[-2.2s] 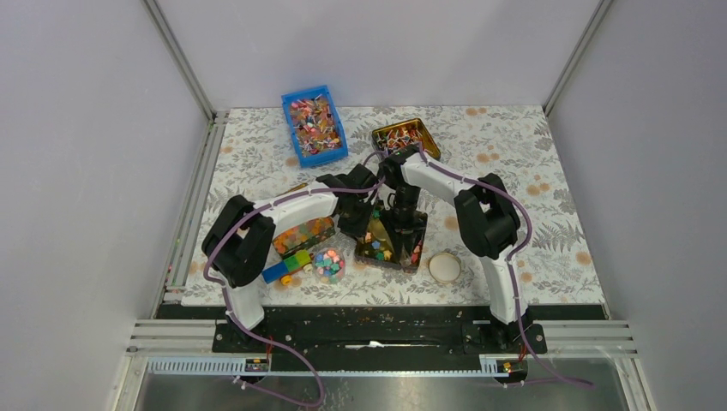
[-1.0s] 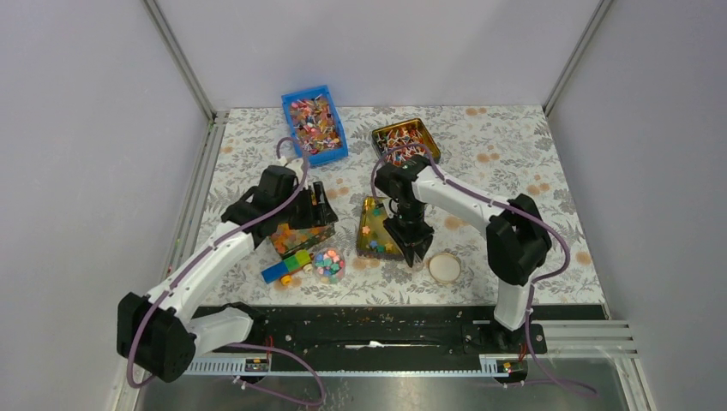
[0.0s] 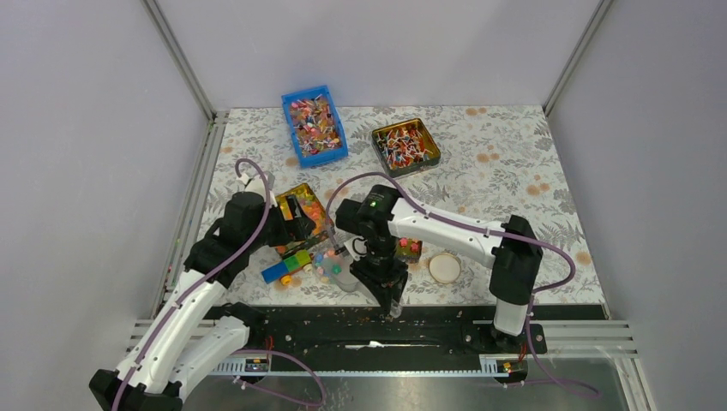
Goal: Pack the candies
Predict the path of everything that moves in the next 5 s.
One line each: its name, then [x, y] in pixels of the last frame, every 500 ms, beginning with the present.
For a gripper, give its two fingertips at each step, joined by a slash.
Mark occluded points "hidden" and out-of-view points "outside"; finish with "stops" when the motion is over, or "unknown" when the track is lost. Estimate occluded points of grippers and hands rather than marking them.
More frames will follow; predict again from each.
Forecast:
clear plastic scoop: [357, 283] [350, 283] [343, 283] [343, 282] [341, 281] [340, 280] [337, 278] [336, 275] [350, 266] [394, 243] [438, 220]
robot's left gripper: [286, 228]/[313, 223] [282, 244]/[309, 237] [284, 246]/[311, 239] [287, 245]/[314, 238] [290, 243]/[317, 237] [291, 243]/[318, 236] [292, 242]/[318, 235] [292, 243]/[318, 236] [290, 245]/[317, 238] [288, 247]/[316, 240] [277, 242]/[308, 235]
robot's right gripper: [388, 312]/[395, 306] [368, 321]/[376, 317] [364, 311]/[372, 309] [361, 310]/[369, 310] [357, 310]/[364, 312] [355, 309]/[363, 312] [350, 306]/[358, 309] [345, 302]/[353, 306] [350, 295]/[359, 297] [416, 256]/[425, 254] [460, 236]/[469, 237]

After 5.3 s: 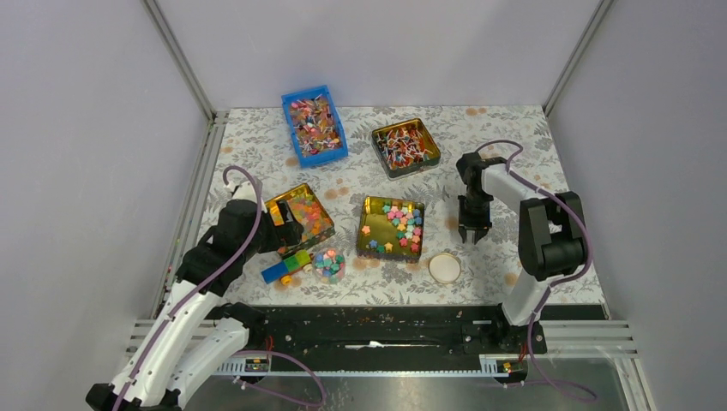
gold jar lid: [444, 268] [444, 268] [444, 268] [445, 268] [446, 270] [446, 268] [432, 255] [390, 237] [375, 228] stops
robot's left gripper: [269, 234]/[301, 226] [265, 231]/[298, 224] [266, 230]/[299, 222] [267, 234]/[299, 224] [262, 235]/[294, 224] [255, 222]/[290, 216] [282, 211]/[313, 227] [327, 211]/[342, 243] [359, 215]/[370, 251] [363, 202]/[375, 241] [369, 206]/[377, 246]
robot's right gripper: [465, 241]/[474, 242] [458, 236]/[474, 238] [442, 244]/[456, 244] [429, 268]/[437, 267] [431, 275]/[432, 275] [434, 276]/[434, 276] [420, 255]/[420, 255] [385, 236]/[385, 236] [373, 223]/[373, 223] stops

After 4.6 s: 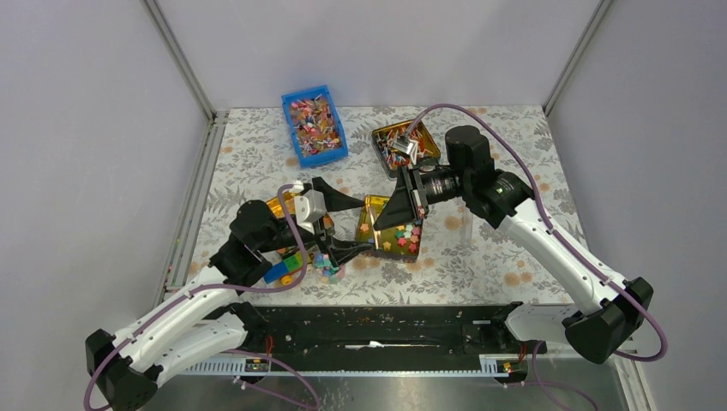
gold jar lid: [374, 227] [374, 227] [374, 227] [371, 227] [367, 228] [343, 242] [337, 251] hidden hidden hidden hidden
robot's left gripper: [366, 203]/[375, 242] [370, 207]/[377, 247] [374, 209]/[380, 249] [373, 208]/[379, 249] [367, 212]/[375, 247] [342, 229]/[354, 260] [328, 239]/[343, 265] [321, 245]/[336, 268] [318, 249]/[333, 273] stops
robot's right gripper: [374, 226]/[374, 226] [374, 226]/[374, 226] [373, 226]/[373, 226] [371, 225]/[371, 225] [370, 227]/[371, 227] [376, 237]/[389, 237] [397, 243]/[423, 245] [415, 240]/[443, 246] stops

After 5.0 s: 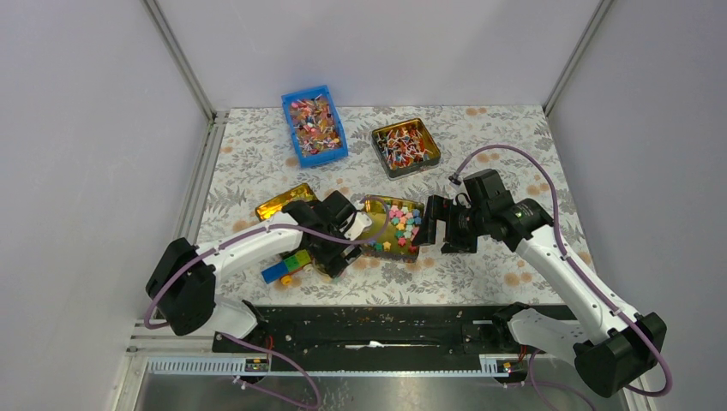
clear candy jar: [329, 263] [344, 269] [351, 272] [355, 272] stops
gold tin of star candies: [389, 228] [389, 228] [390, 228] [390, 228] [390, 228] [389, 228] [389, 227] [386, 216] [386, 209] stops
robot's left gripper: [321, 252]/[338, 274] [336, 256]/[355, 275] [344, 261]/[362, 283] [342, 261]/[365, 285] [340, 253]/[364, 278] [311, 240]/[342, 248] [315, 264]/[343, 261] [324, 267]/[348, 260] [328, 274]/[349, 267] [334, 274]/[348, 268] [343, 272]/[348, 269]
robot's right gripper: [413, 243]/[441, 249] [413, 245]/[441, 251] [414, 247]/[442, 253] [417, 246]/[444, 251] [417, 246]/[444, 252] [400, 257]/[426, 263] [376, 261]/[400, 266] [364, 242]/[389, 246] [367, 252]/[388, 258] [365, 267]/[380, 272] [367, 272]/[374, 274]

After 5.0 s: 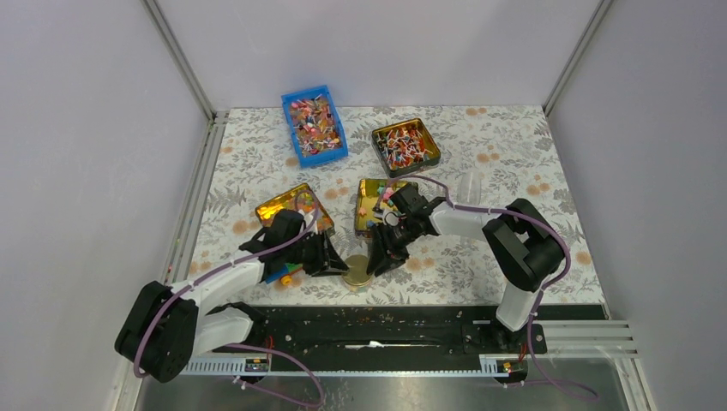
gold jar lid: [358, 270] [369, 275] [376, 278] [376, 278] [376, 278] [376, 278] [376, 278] [377, 277] [377, 277] [377, 276] [377, 260]
clear candy jar: [358, 272] [369, 277] [376, 280] [376, 280] [376, 280] [376, 280] [376, 280] [377, 279] [377, 279] [377, 278] [377, 264]
robot's left gripper: [343, 272]/[348, 269] [359, 274]/[364, 273] [351, 268]/[371, 266] [335, 239]/[358, 253] [346, 259]/[359, 286] [355, 273]/[364, 302] [366, 274]/[373, 304] [379, 269]/[385, 297] [378, 268]/[384, 299] [376, 268]/[382, 296] [377, 251]/[385, 279]
robot's right gripper: [367, 272]/[374, 274] [382, 282]/[390, 283] [386, 284]/[402, 283] [383, 275]/[407, 271] [388, 264]/[413, 258] [395, 257]/[421, 253] [400, 248]/[427, 246] [406, 249]/[433, 247] [405, 246]/[432, 244] [405, 245]/[431, 242] [405, 236]/[431, 230]

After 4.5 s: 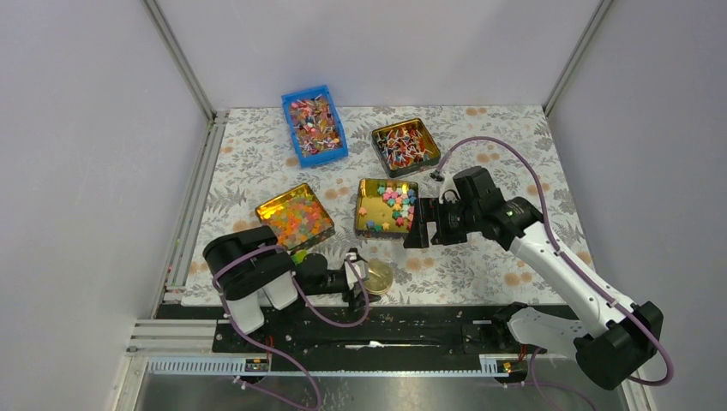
gold jar lid: [377, 276] [377, 259] [369, 252] [362, 262] [360, 268] [359, 268] [358, 267] [356, 265] [355, 260] stops
clear candy jar: [377, 278] [377, 262] [369, 256] [362, 267] [360, 272] [359, 272] [358, 271] [356, 269] hidden hidden [354, 260]
robot's left gripper: [376, 268]/[382, 295] [377, 248]/[386, 277] [366, 243]/[374, 273] [357, 260]/[362, 291] [359, 261]/[362, 293] [360, 261]/[362, 293] [359, 261]/[361, 294] [356, 257]/[360, 289] [352, 244]/[362, 275] stops
robot's right gripper: [405, 244]/[431, 241] [405, 234]/[431, 228] [406, 216]/[428, 196] [404, 252]/[409, 219] [383, 279]/[379, 245] [366, 284]/[360, 245] [361, 286]/[356, 248] [356, 280]/[355, 245] [350, 267]/[358, 234] [348, 268]/[359, 231] [375, 281]/[377, 239]

